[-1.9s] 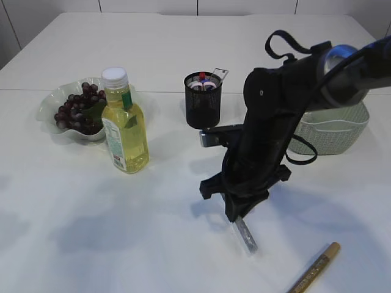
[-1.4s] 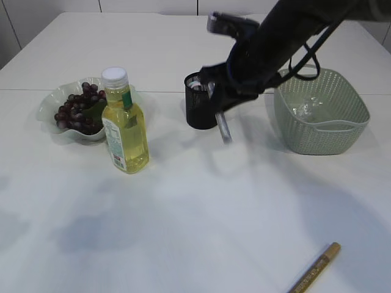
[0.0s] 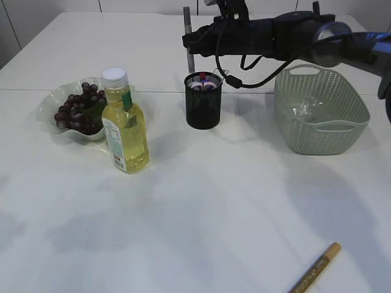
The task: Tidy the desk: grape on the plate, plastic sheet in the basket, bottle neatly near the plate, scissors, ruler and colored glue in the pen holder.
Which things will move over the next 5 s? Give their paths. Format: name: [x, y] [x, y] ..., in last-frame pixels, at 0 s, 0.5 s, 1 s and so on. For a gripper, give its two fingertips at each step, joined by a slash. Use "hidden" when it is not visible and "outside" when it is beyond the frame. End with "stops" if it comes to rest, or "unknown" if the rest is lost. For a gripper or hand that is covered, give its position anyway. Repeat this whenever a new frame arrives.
silver glitter glue stick: [189, 41] [191, 64] [192, 86] [192, 95] stops
robot's right gripper: [186, 40]/[191, 39] [188, 47]/[192, 45] [185, 47]/[196, 44] [227, 33]/[242, 32] [281, 57]/[301, 55] [327, 210]/[351, 209] [325, 239]/[349, 257] [329, 249]/[350, 269] [324, 257]/[343, 276] [318, 251]/[337, 269] [321, 259]/[330, 268]

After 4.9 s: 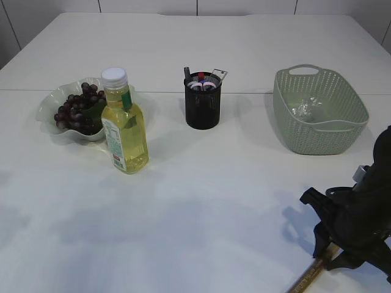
gold glitter glue stick: [311, 273] [298, 253] [255, 148] [234, 77] [217, 37] [212, 40] [206, 83] [203, 98] stops
robot's right gripper: [319, 257]/[332, 270] [311, 245]/[319, 252] [258, 129]/[265, 133] [232, 61]/[239, 63] [212, 15]/[218, 15] [209, 20]/[215, 20] [204, 42]/[213, 42] [203, 46]/[219, 46] [258, 61]/[280, 59] [316, 64]/[343, 60] outside

